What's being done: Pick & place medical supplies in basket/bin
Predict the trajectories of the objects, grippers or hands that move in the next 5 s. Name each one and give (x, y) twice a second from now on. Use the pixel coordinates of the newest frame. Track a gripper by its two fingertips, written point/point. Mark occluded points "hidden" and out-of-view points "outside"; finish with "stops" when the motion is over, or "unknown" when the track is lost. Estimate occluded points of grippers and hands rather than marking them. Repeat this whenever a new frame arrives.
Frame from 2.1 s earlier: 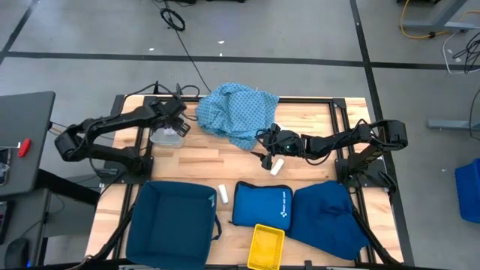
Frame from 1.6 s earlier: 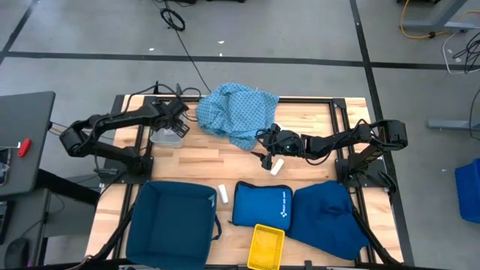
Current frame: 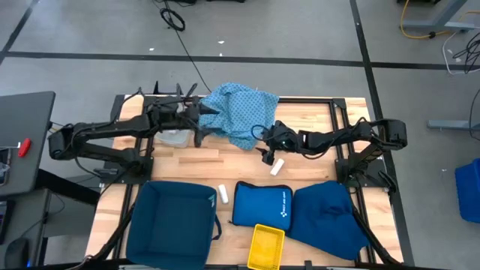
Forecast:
white gauze roll: hidden hidden (279, 131) (279, 130) hidden hidden hidden hidden hidden hidden (221, 143)
clear plastic container: (175, 130) (178, 121) stops
robot's left gripper: (220, 113)/(221, 129) (212, 123)/(213, 138) (211, 124)/(213, 139) (209, 124)/(211, 139) (209, 125)/(211, 140) (209, 125)/(211, 140) (209, 126)/(211, 140) (210, 126)/(211, 141) (210, 126)/(211, 141) (214, 130)/(213, 145) (219, 131)/(218, 147)
robot's right gripper: (256, 148)/(261, 135) (260, 148)/(266, 134) (274, 139)/(282, 127) (279, 138)/(286, 126) (280, 138)/(283, 132) (280, 143)/(281, 141) (279, 151)/(280, 149) (262, 148)/(262, 147) (241, 148)/(241, 146) (227, 146)/(227, 144) (222, 147)/(222, 145)

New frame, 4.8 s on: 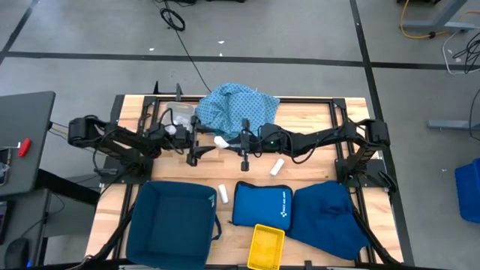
white gauze roll: (221, 143) (221, 143) (221, 143) (221, 146) (221, 149) (218, 153) (215, 161) (215, 170) (220, 167) (223, 163) (223, 161)
robot's left gripper: (217, 131)/(216, 146) (224, 133)/(222, 149) (225, 139)/(224, 146) (225, 143)/(225, 145) (226, 145)/(226, 147) (224, 149)/(223, 152) (219, 160)/(218, 163) (220, 175)/(219, 178) (226, 165)/(225, 168) (230, 161)/(229, 164) (230, 159)/(229, 162)
robot's right gripper: (222, 147)/(223, 145) (222, 147)/(222, 145) (222, 148)/(222, 146) (222, 149)/(222, 147) (224, 156)/(224, 143) (230, 157)/(231, 143) (237, 161)/(238, 148) (243, 150)/(247, 137) (233, 165)/(234, 150) (228, 169)/(230, 154) (227, 169)/(228, 155)

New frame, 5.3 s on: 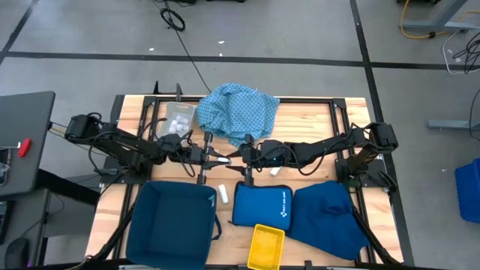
white gauze roll: (223, 160) (223, 160) (224, 161) (229, 169) (245, 198) (260, 225) (266, 239) (267, 229) (269, 220) (269, 235) (269, 235)
blue first aid pouch: (262, 205) (262, 205) (262, 205) (262, 205) (262, 205) (262, 205) (262, 204) (262, 198) (262, 192) stops
yellow plastic basket: (265, 248) (265, 248) (265, 248) (265, 248) (265, 248) (265, 248) (266, 246) (268, 239) (269, 232) stops
robot's right gripper: (226, 167)/(227, 157) (226, 163)/(226, 159) (227, 161)/(227, 160) (233, 172)/(233, 171) (252, 200)/(251, 199) (265, 226)/(265, 225) (273, 243)/(272, 242) (274, 229)/(274, 229) (273, 220)/(273, 219) (270, 235)/(270, 224) (261, 228)/(261, 216)

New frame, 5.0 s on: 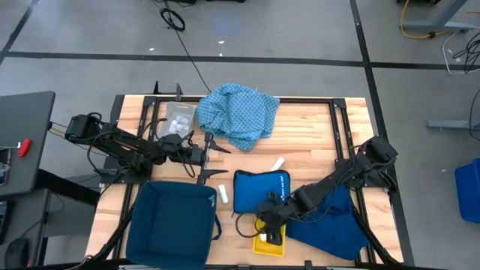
white gauze roll: (269, 235) (269, 234) (269, 234) (267, 237) (262, 246) (257, 253) stops
blue first aid pouch: (262, 192) (262, 192) (262, 192) (261, 194) (258, 199) (257, 202) stops
yellow plastic basket: (269, 233) (269, 233) (269, 233) (268, 236) (264, 242) (261, 248) stops
robot's right gripper: (261, 228)/(261, 216) (268, 183)/(271, 172) (274, 160)/(277, 149) (277, 174)/(278, 163) (275, 186)/(276, 175) (277, 176)/(276, 165) (278, 172)/(276, 162) (281, 171)/(279, 162) (279, 165)/(279, 164) (274, 167)/(274, 166) (249, 188)/(249, 186)

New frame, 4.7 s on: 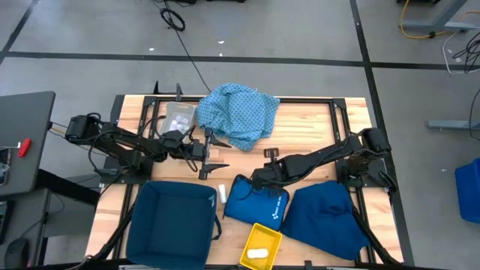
white gauze roll: hidden hidden (253, 209) (256, 216) (263, 227) (266, 233) (266, 233) (266, 232) (257, 245) (245, 251) (251, 246)
robot's right gripper: (267, 171)/(267, 170) (244, 191)/(244, 190) (244, 203)/(244, 202) (257, 221)/(256, 220) (263, 231)/(262, 230) (267, 236)/(266, 234) (267, 231)/(267, 230) (266, 234)/(266, 233) (255, 247)/(253, 246) (244, 255)/(243, 254) (252, 249)/(252, 248)

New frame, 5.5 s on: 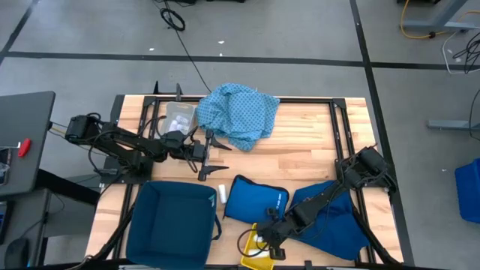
white gauze roll: (259, 253) (264, 250) (266, 249) stops
white gauze roll: (263, 239) (265, 237) (265, 236) hidden hidden (269, 231) stops
blue first aid pouch: (257, 202) (257, 201) (256, 201) (256, 201) (256, 201) (256, 201) (264, 183) (273, 166) stops
robot's left gripper: (232, 150)/(229, 167) (232, 150)/(229, 167) (231, 150)/(229, 167) (231, 150)/(229, 167) (231, 150)/(229, 167) (231, 150)/(229, 167) (232, 150)/(229, 167) (232, 160)/(228, 175) (232, 160)/(228, 174) (238, 159)/(235, 171) (239, 145)/(237, 158)
robot's right gripper: (263, 239)/(263, 238) (262, 243)/(262, 231) (259, 239)/(260, 226) (256, 220)/(257, 208) (255, 209)/(255, 209) (258, 206)/(258, 206) (269, 183)/(269, 183) (264, 173)/(265, 171) (266, 171)/(268, 159) (262, 178)/(264, 166) (241, 200)/(240, 187)

